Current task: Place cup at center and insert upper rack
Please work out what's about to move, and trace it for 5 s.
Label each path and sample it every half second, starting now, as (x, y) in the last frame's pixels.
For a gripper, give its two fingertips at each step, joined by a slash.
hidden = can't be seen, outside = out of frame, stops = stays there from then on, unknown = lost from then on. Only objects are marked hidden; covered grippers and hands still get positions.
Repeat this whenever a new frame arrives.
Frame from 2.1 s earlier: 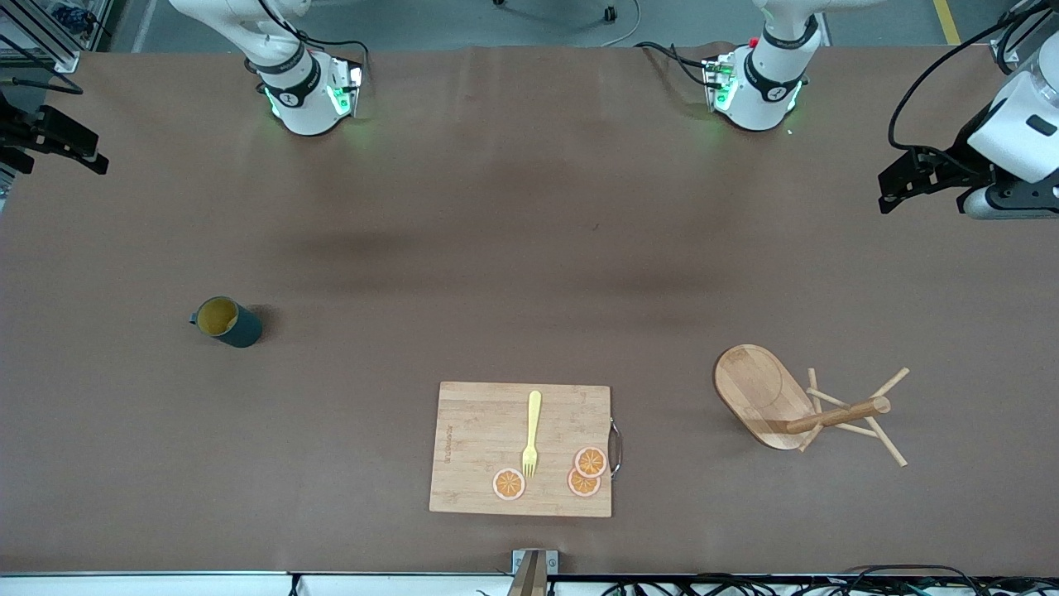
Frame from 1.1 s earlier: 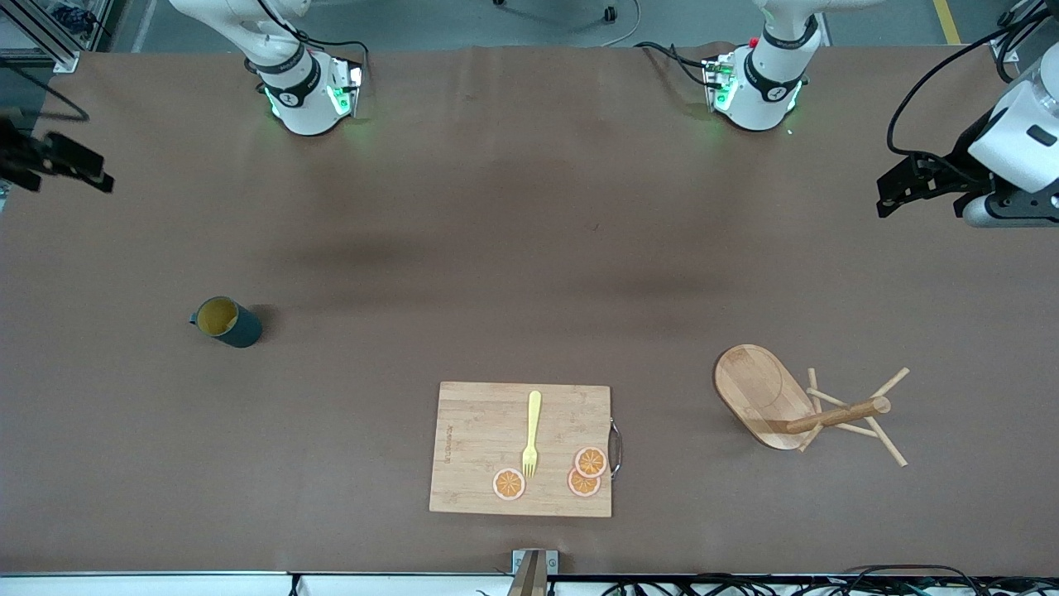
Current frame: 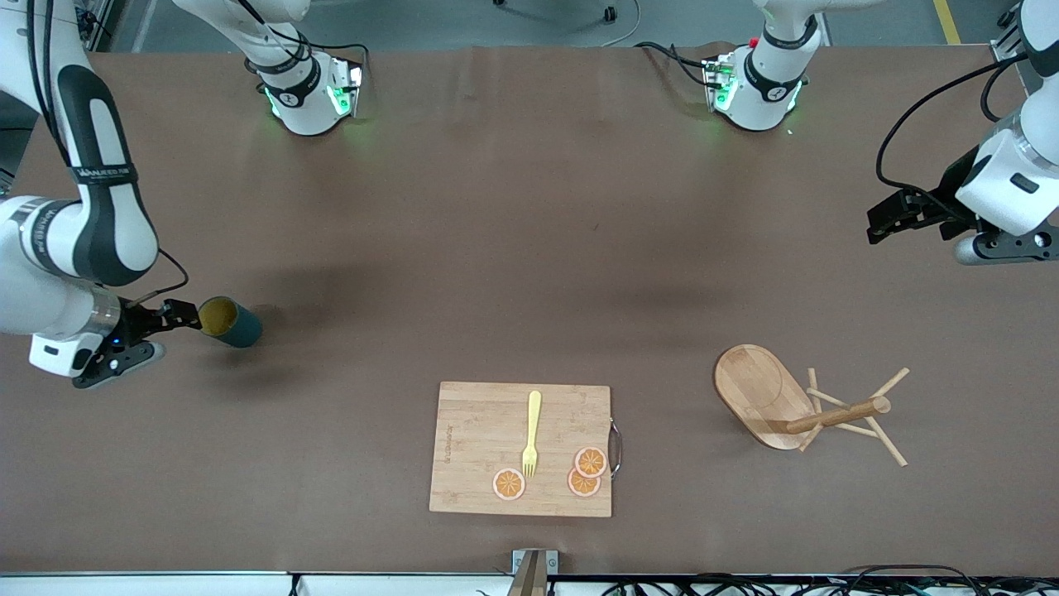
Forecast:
dark teal cup: (227, 321) (228, 323) (239, 318) (296, 302) (432, 272) (531, 246) (558, 250) stops
robot's left gripper: (873, 238)/(940, 235) (889, 243)/(955, 237) (883, 253)/(949, 247) (885, 254)/(950, 248) (888, 254)/(953, 248) (887, 255)/(952, 249) (884, 259)/(948, 253) (828, 257)/(891, 248) (679, 237)/(735, 221) (548, 214)/(591, 187) (504, 220)/(533, 191)
robot's right gripper: (149, 345)/(194, 324) (185, 339)/(224, 316) (207, 328)/(216, 323) (260, 308)/(261, 308) (425, 263)/(427, 263) (521, 239)/(524, 239) (529, 252)/(550, 254) (481, 237)/(531, 243) (300, 283)/(356, 277) (134, 276)/(196, 276) (57, 270)/(122, 272)

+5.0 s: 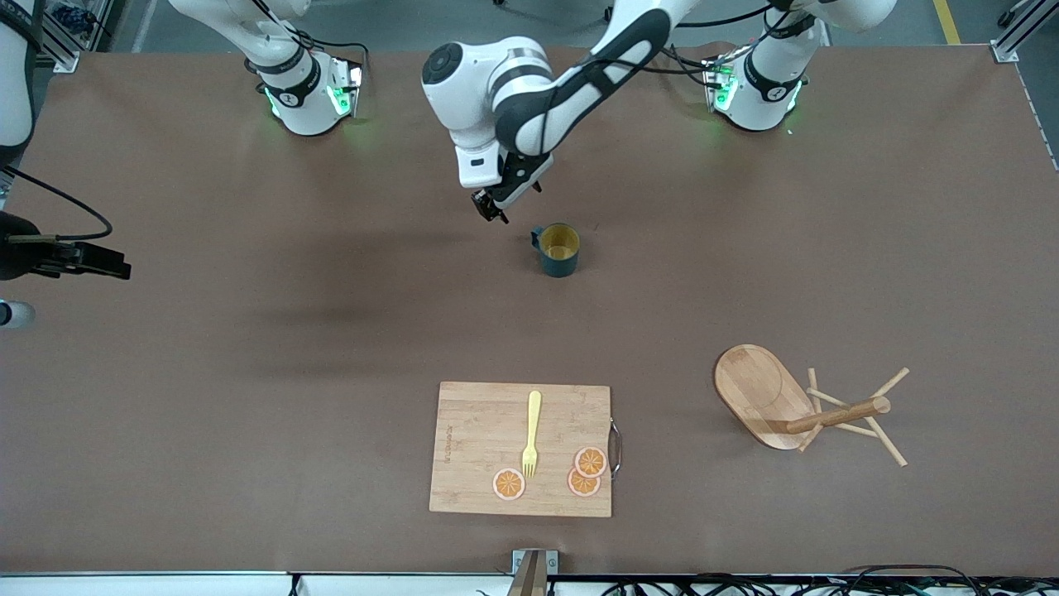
dark teal cup: (558, 250) (558, 250) (558, 250) (557, 252) (555, 258) (615, 284) (670, 314) (723, 347) (766, 379) (783, 389) (809, 393)
robot's left gripper: (505, 219)/(535, 190) (513, 234)/(536, 208) (527, 249)/(546, 227) (535, 248)/(544, 238) (531, 254)/(537, 248) (579, 276)/(585, 267) (641, 300)/(646, 290) (708, 338)/(712, 326) (764, 373)/(763, 361) (790, 384)/(788, 371) (819, 387)/(816, 375)
robot's right gripper: (60, 270)/(124, 272) (68, 266)/(132, 266) (88, 244)/(155, 241) (46, 210)/(115, 212) (36, 200)/(105, 203) (31, 172)/(102, 174) (41, 181)/(109, 182) (41, 181)/(108, 181) (31, 177)/(101, 179) (18, 163)/(90, 163) (20, 164)/(92, 164)

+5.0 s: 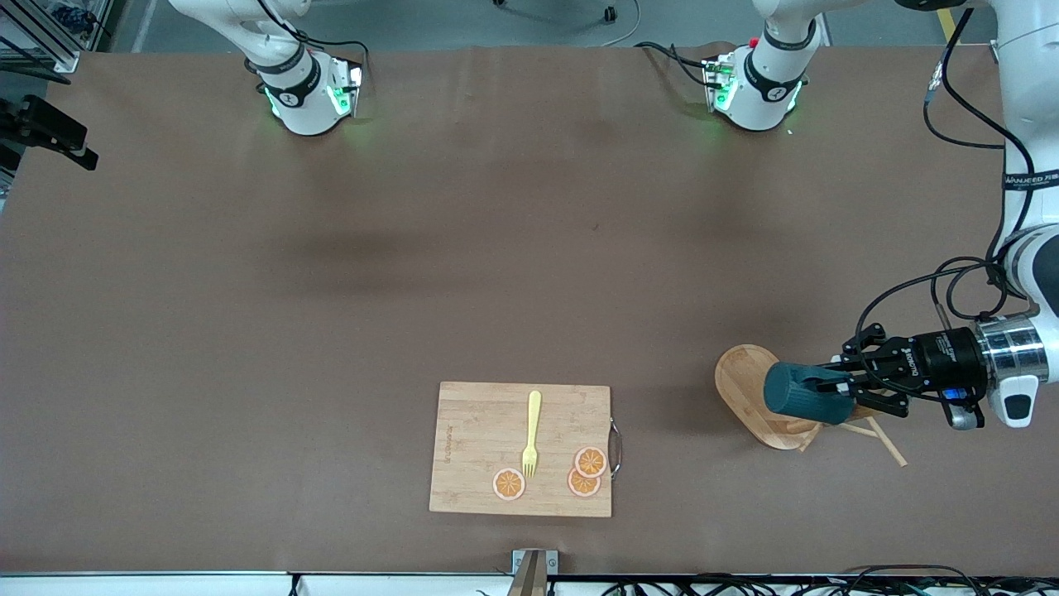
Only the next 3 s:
robot's left gripper: (818, 387)/(814, 375) (823, 392)/(820, 380) (848, 408)/(833, 361) (874, 332)/(883, 291) (846, 246)/(904, 227) (853, 197)/(919, 190) (859, 186)/(926, 184)

